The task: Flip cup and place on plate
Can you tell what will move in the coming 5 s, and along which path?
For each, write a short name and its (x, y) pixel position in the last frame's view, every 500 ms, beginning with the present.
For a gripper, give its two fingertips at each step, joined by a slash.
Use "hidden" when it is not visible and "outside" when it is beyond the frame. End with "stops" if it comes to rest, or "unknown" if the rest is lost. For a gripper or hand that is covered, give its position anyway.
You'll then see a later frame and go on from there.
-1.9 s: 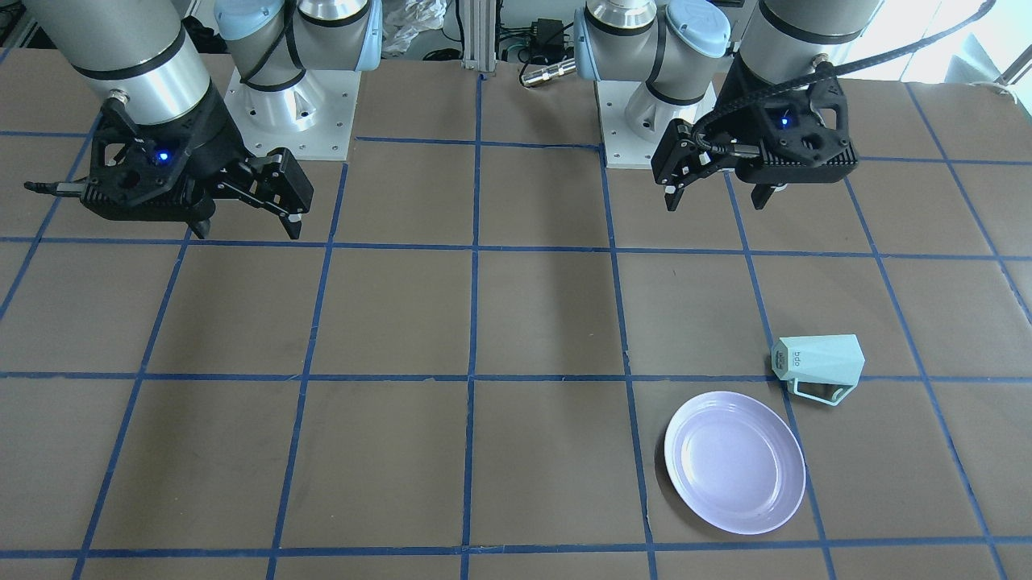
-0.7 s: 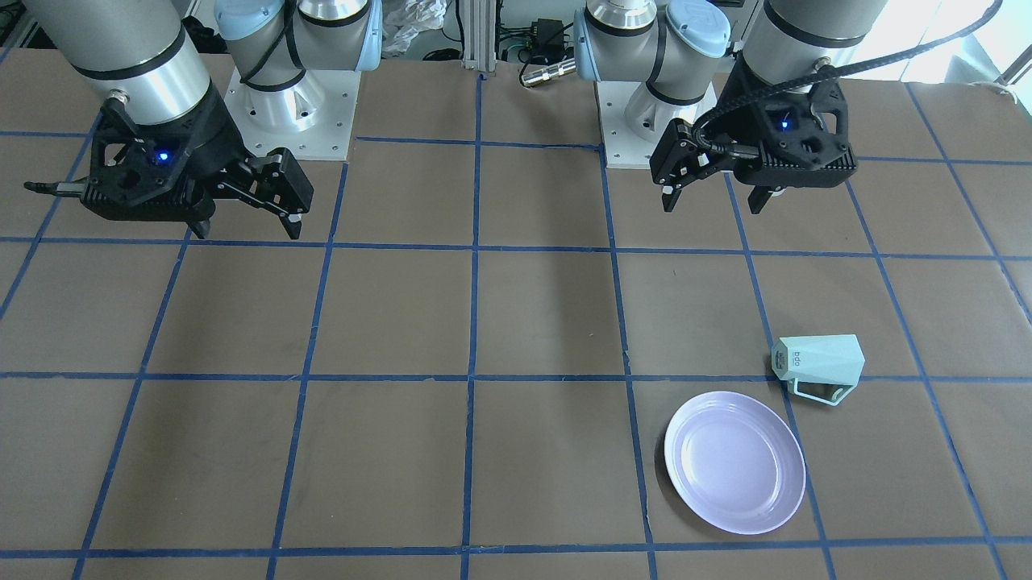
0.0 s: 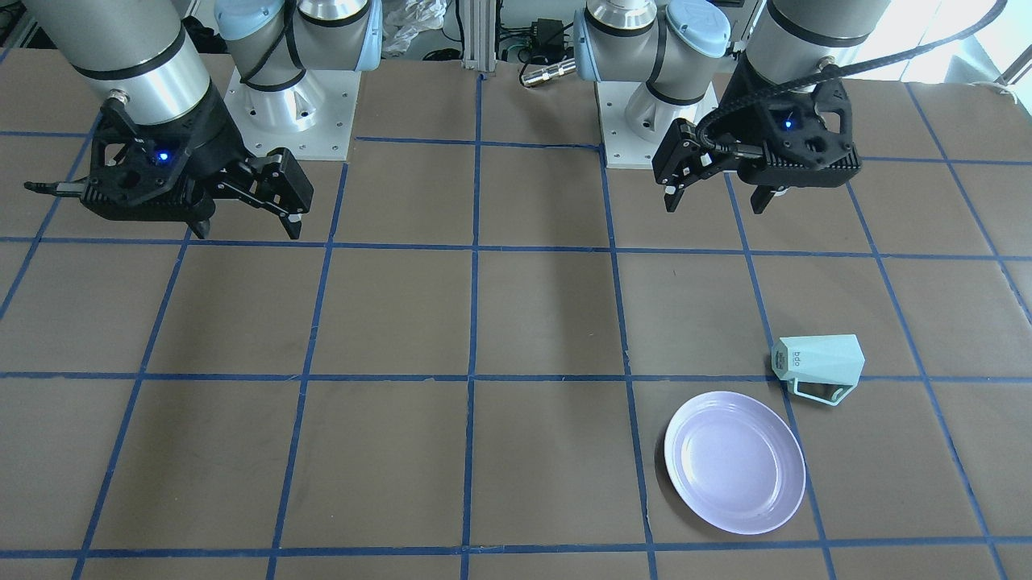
robot's left gripper: (750, 209)/(671, 208) (791, 217)/(715, 216) (857, 232)/(787, 229) (903, 260)/(841, 251) (924, 299)/(870, 284) (908, 332)/(870, 316) (887, 351)/(863, 334) (850, 357)/(837, 339) (831, 354)/(825, 335) (831, 350)/(828, 337) (830, 344)/(829, 341)

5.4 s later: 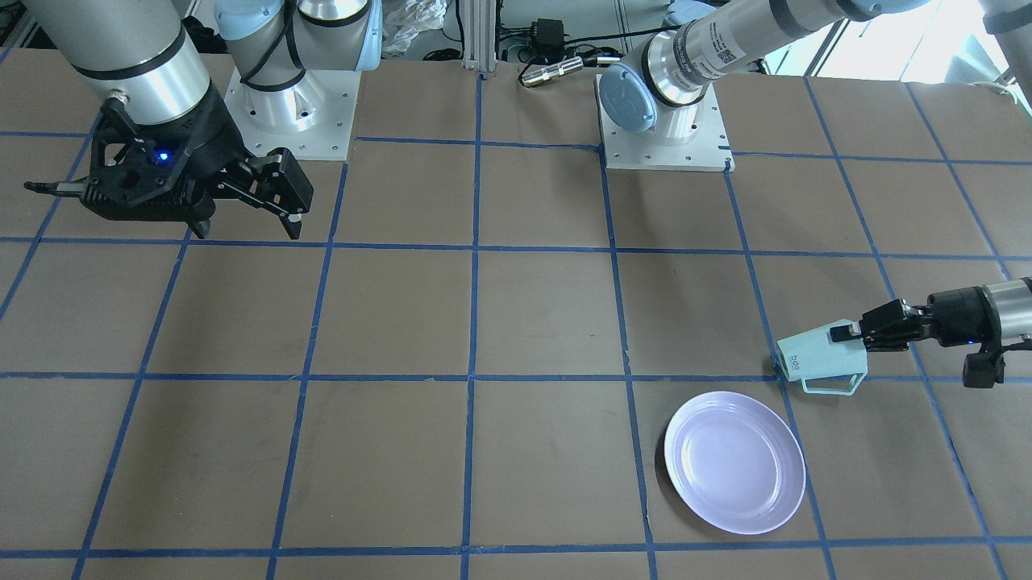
mint green faceted cup: (824, 356) (843, 340) (862, 325) (832, 345) (802, 376) (775, 416) (751, 451) stops
robot's left gripper: (831, 338)/(830, 336) (854, 322)/(853, 319) (865, 302)/(862, 300) (820, 307)/(815, 305) (790, 347)/(784, 345) (753, 395)/(746, 393) (735, 424)/(729, 421) (727, 429)/(720, 425) (750, 431)/(699, 405) (777, 370)/(704, 340) (771, 265)/(689, 255)

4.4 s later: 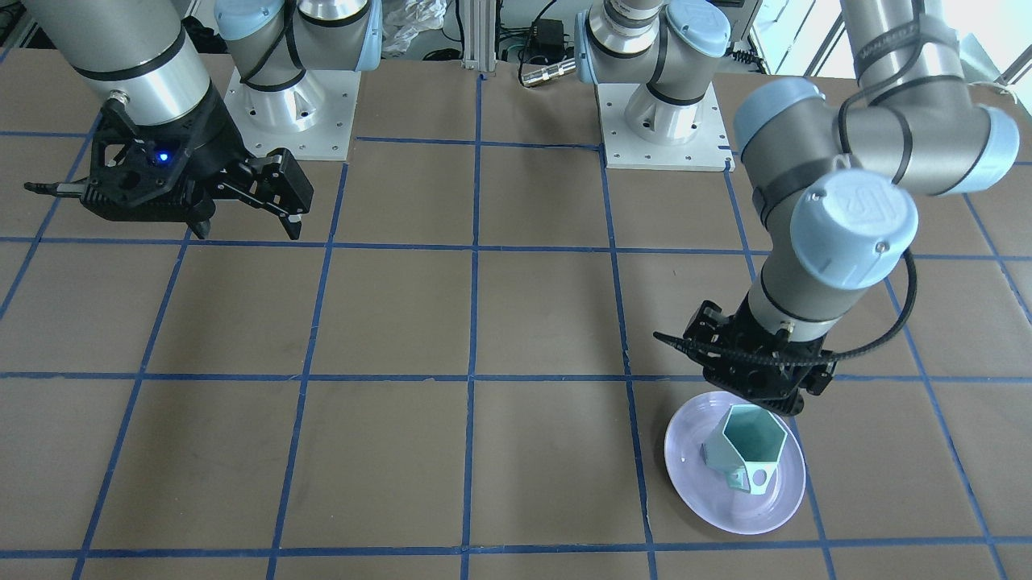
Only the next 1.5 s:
robot's left gripper: (775, 388)/(704, 357) (772, 291)/(691, 276) (765, 193)/(684, 192) (752, 180)/(675, 185)

